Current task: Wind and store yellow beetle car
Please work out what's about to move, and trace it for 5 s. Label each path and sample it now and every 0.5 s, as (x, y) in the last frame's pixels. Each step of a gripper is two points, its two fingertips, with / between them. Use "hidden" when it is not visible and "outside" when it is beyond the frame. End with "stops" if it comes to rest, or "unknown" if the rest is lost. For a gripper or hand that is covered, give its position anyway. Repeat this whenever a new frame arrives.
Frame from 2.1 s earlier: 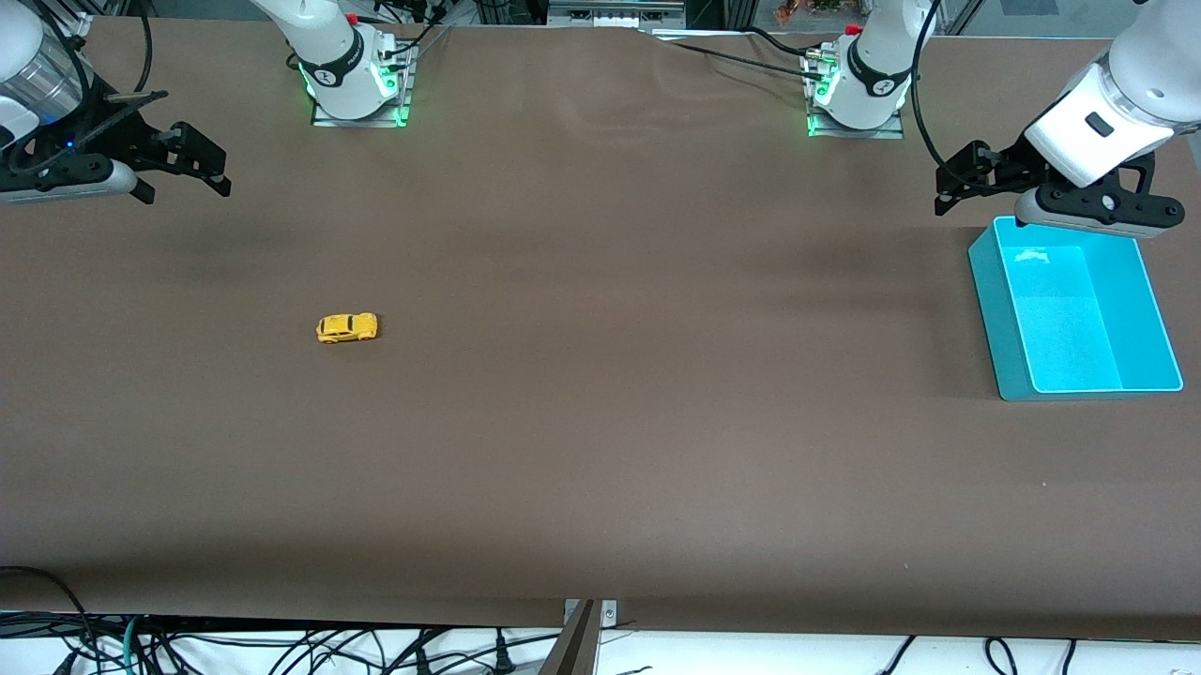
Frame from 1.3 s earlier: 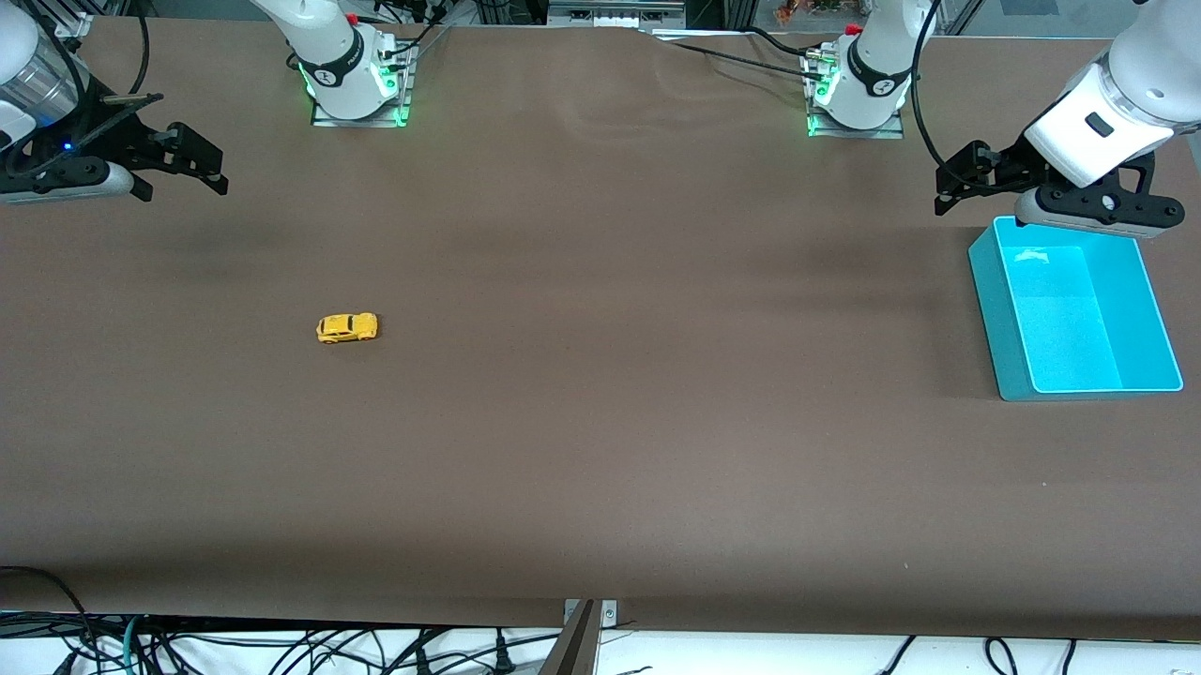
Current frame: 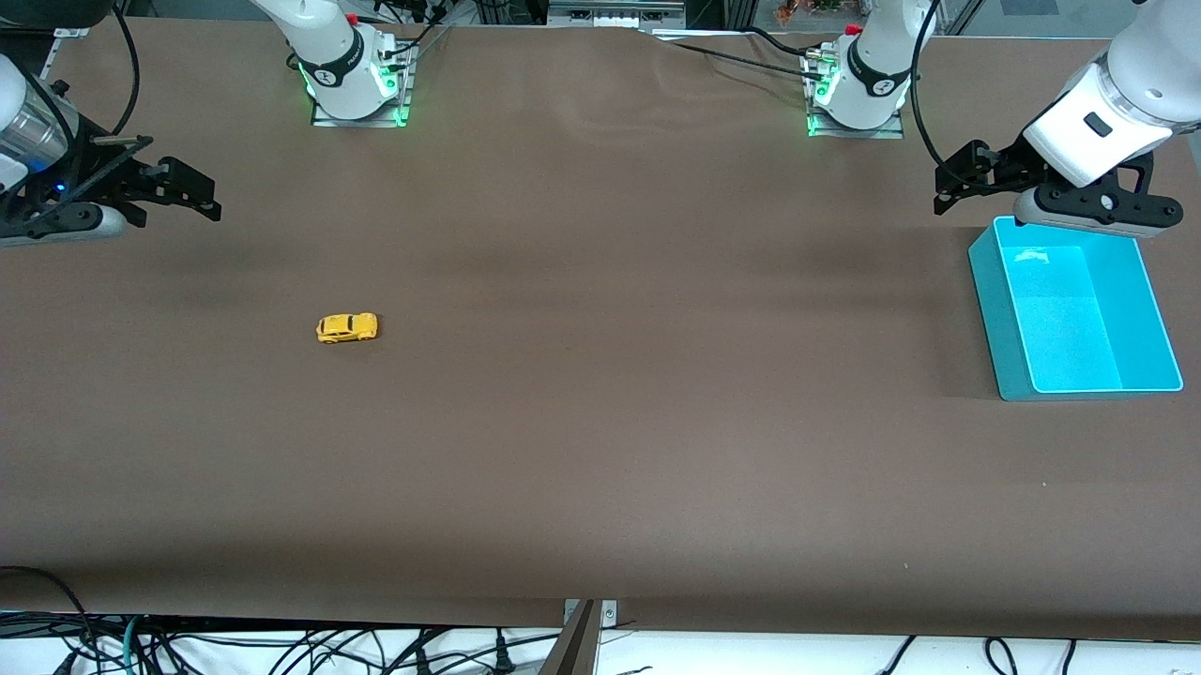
robot's right gripper: (146, 220)/(215, 214) (152, 224)/(220, 218) (189, 245)/(251, 228) (241, 281)/(289, 246) (293, 315)/(321, 270) (323, 341)/(337, 296) (331, 346)/(342, 303) (337, 338)/(343, 315) (349, 333)/(353, 312) stops

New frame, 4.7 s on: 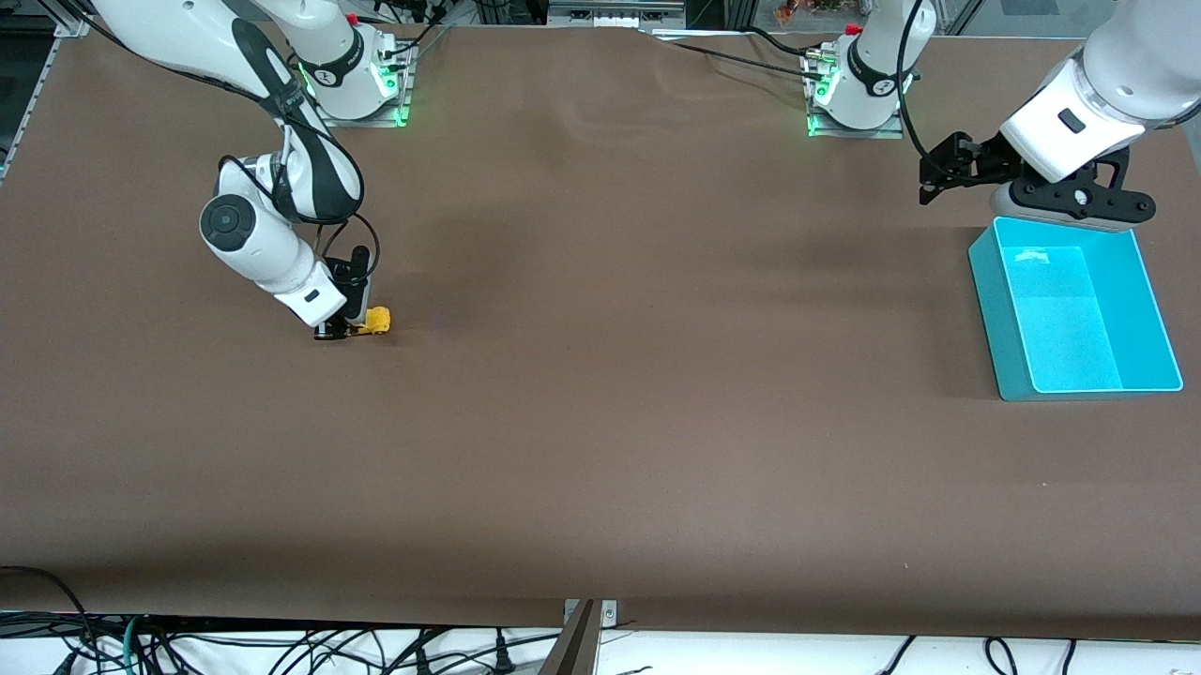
yellow toy beetle car: (360, 321) (354, 322) (331, 324) (284, 323) (243, 318) (263, 314) (413, 301) (646, 284) (843, 268) (933, 260) (940, 259)
robot's left gripper: (926, 196)/(998, 207) (924, 195)/(997, 207) (924, 195)/(997, 207) (924, 195)/(997, 207) (924, 195)/(997, 207) (924, 195)/(997, 207) (924, 195)/(997, 207) (924, 195)/(997, 207) (924, 195)/(997, 206) (906, 194)/(978, 208) (895, 184)/(959, 218)
robot's right gripper: (351, 331)/(354, 310) (351, 331)/(353, 311) (324, 334)/(327, 314) (268, 334)/(271, 314) (228, 327)/(233, 307) (244, 335)/(249, 302) (250, 356)/(256, 307) (193, 347)/(220, 294) (151, 305)/(197, 254) (135, 277)/(193, 233) (131, 241)/(201, 214)

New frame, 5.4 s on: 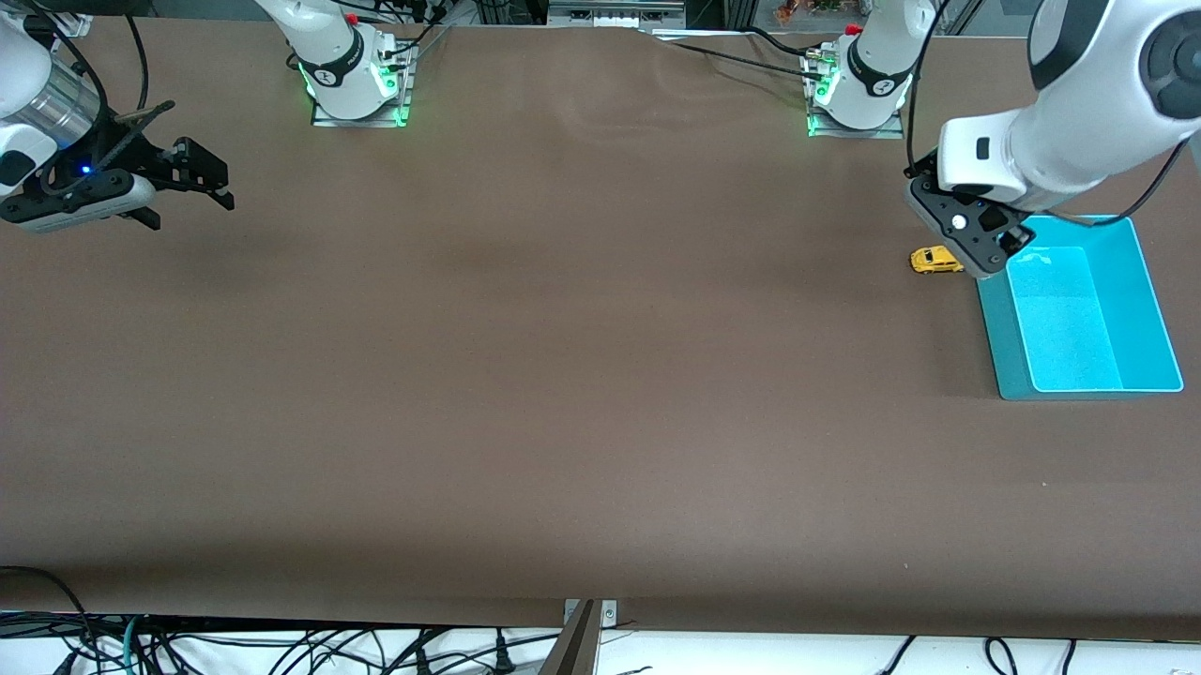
yellow toy beetle car: (940, 259) (940, 259) (940, 259) (940, 259) (940, 259) (940, 259) (939, 259) (936, 266) (1004, 276) (1049, 286) (1048, 296)
robot's left gripper: (912, 198)/(960, 248) (926, 221)/(946, 275) (954, 232)/(962, 281) (943, 238)/(946, 284) (944, 234)/(946, 279) (948, 239)/(950, 283) (946, 251)/(947, 276) (929, 257)/(929, 279) (958, 264)/(955, 290) (1086, 272)/(1085, 299) (1068, 293)/(1067, 322)
robot's right gripper: (160, 223)/(227, 205) (154, 215)/(221, 198) (146, 212)/(214, 194) (130, 206)/(200, 189) (99, 192)/(173, 178) (96, 191)/(172, 177) (111, 192)/(186, 178) (126, 187)/(202, 178) (119, 195)/(193, 189) stops

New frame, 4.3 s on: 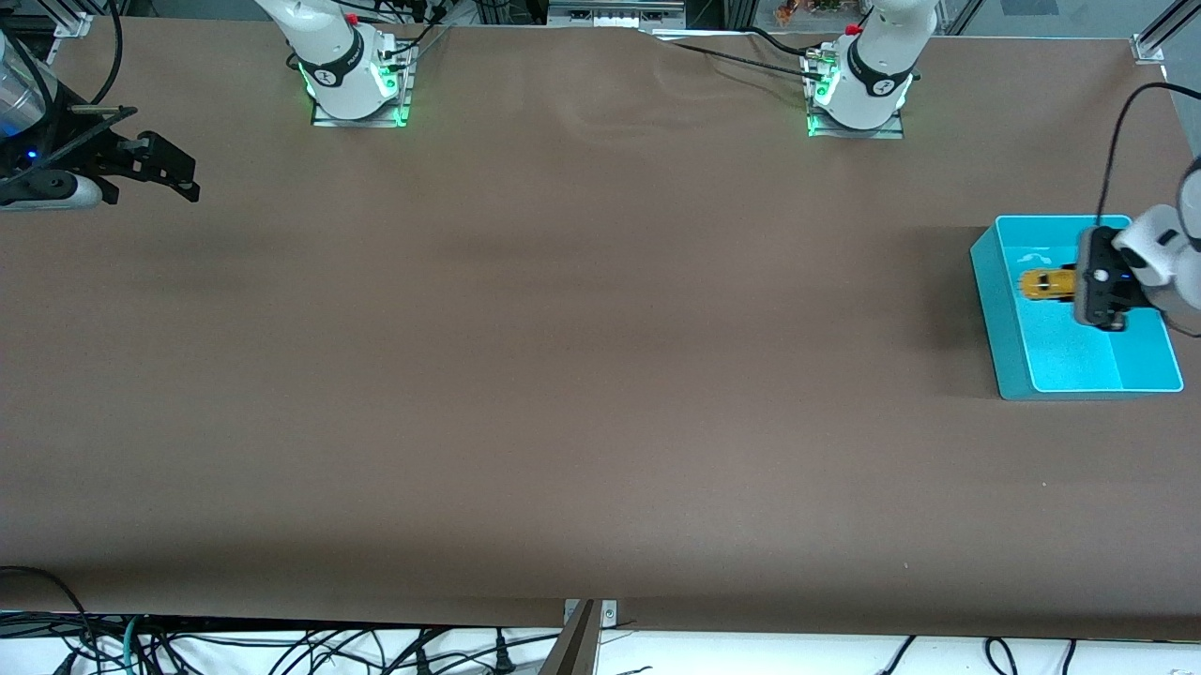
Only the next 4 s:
robot's left gripper: (1062, 270)/(1060, 298) (1073, 294)/(1072, 318) (1081, 276)/(1076, 326) (1067, 225)/(1071, 285) (977, 198)/(1002, 259) (923, 210)/(975, 262) (921, 243)/(996, 255) (944, 234)/(1015, 238) (963, 227)/(1034, 229)

